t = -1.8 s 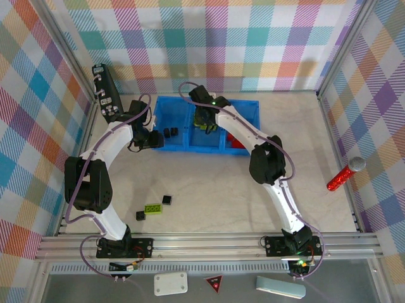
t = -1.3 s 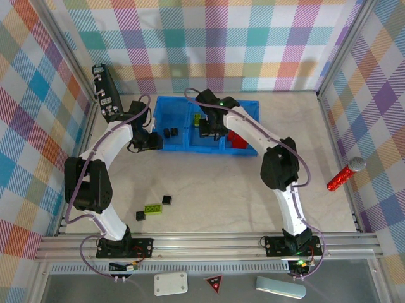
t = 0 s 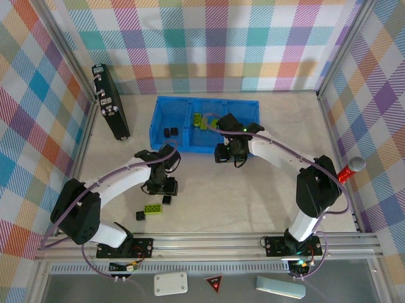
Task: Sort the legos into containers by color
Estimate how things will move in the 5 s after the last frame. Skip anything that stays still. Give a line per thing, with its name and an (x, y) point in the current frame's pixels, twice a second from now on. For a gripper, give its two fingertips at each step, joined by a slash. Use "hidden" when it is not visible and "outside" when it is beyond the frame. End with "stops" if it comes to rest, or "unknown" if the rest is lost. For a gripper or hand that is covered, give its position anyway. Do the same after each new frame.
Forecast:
black lego brick: (167, 200) (167, 200) (167, 200) (168, 197) (170, 182) (173, 169) hidden hidden (180, 132) stops
robot's left gripper: (161, 193)/(172, 194) (161, 199)/(172, 200) (163, 200)/(171, 201) (162, 198)/(170, 199) (168, 181)/(176, 182) (168, 157)/(176, 158) (164, 138)/(172, 138) (172, 133)/(179, 132) (176, 130)/(183, 128) stops
robot's right gripper: (219, 159)/(230, 159) (220, 159)/(230, 158) (221, 160)/(231, 159) (222, 162)/(232, 161) (226, 165)/(236, 165) (230, 166)/(241, 166) (233, 169)/(244, 169) stops

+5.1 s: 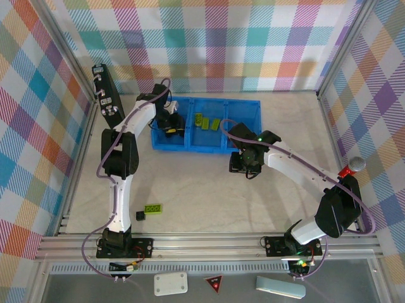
green lego brick: (153, 209) (153, 209) (153, 209) (153, 209) (153, 209) (153, 209) (153, 209) (156, 209) (160, 210) (164, 208) (173, 193)
robot's left gripper: (175, 130)/(183, 129) (168, 133)/(176, 132) (158, 146)/(166, 145) (152, 174)/(161, 173) (145, 196)/(156, 194) (144, 203)/(160, 200) (144, 206)/(162, 202) (145, 206)/(164, 202) (152, 209)/(170, 206) (157, 211)/(172, 209) (161, 202)/(175, 201)
robot's right gripper: (234, 169)/(245, 170) (232, 168)/(242, 169) (229, 168)/(239, 169) (225, 170)/(235, 170) (223, 170)/(232, 170) stops

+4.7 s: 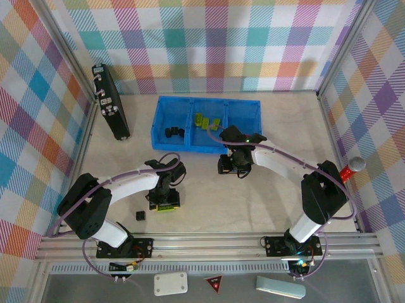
green lego brick: (166, 207) (178, 184) (190, 160) (197, 146) hidden hidden hidden hidden (209, 134) stops
robot's left gripper: (159, 208)/(173, 207) (165, 192)/(179, 191) (181, 163)/(195, 164) (196, 136)/(210, 138) (199, 129)/(212, 129) (203, 127)/(215, 127) (203, 132)/(215, 133) (202, 132)/(216, 133) (202, 132)/(216, 133) (200, 122)/(215, 122) (186, 138)/(201, 138)
robot's right gripper: (222, 171)/(231, 171) (224, 173)/(234, 173) (233, 174)/(243, 174) (242, 177)/(252, 178) (246, 179)/(257, 179) (248, 181)/(259, 181) (248, 181)/(259, 182) (248, 181)/(259, 182) (247, 181)/(258, 181) (244, 178)/(255, 179) (239, 177)/(250, 178)

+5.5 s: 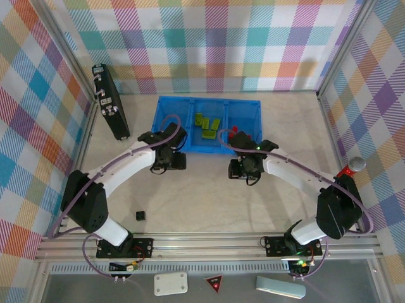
black lego brick: (140, 216) (140, 216) (140, 216) (143, 215) (146, 214) (149, 207) (156, 189) (163, 165) (169, 143) (173, 135) (174, 136)
robot's left gripper: (164, 165)/(180, 165) (146, 190)/(163, 188) (132, 213)/(152, 206) (137, 217)/(152, 210) (141, 215)/(151, 210) (146, 210)/(153, 207) (151, 191)/(159, 189) (158, 163)/(165, 162) (166, 141)/(172, 139) (170, 135)/(176, 134) (170, 136)/(178, 135)
robot's right gripper: (233, 175)/(243, 176) (228, 175)/(238, 175) (227, 176)/(237, 176) (227, 176)/(237, 176) (227, 176)/(236, 176) (227, 176)/(236, 176) (229, 176)/(239, 176) (236, 179)/(246, 179) (239, 179)/(249, 180) (240, 180)/(250, 181) (242, 181)/(252, 181)

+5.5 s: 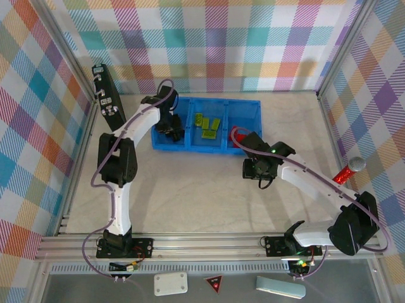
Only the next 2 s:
robot's left gripper: (168, 131)/(177, 129) (147, 134)/(162, 131) (123, 150)/(146, 144) (115, 156)/(137, 150) (127, 151)/(148, 149)
robot's right gripper: (249, 172)/(261, 173) (264, 162)/(285, 166) (276, 156)/(300, 160) (281, 156)/(303, 160) (270, 146)/(292, 147)

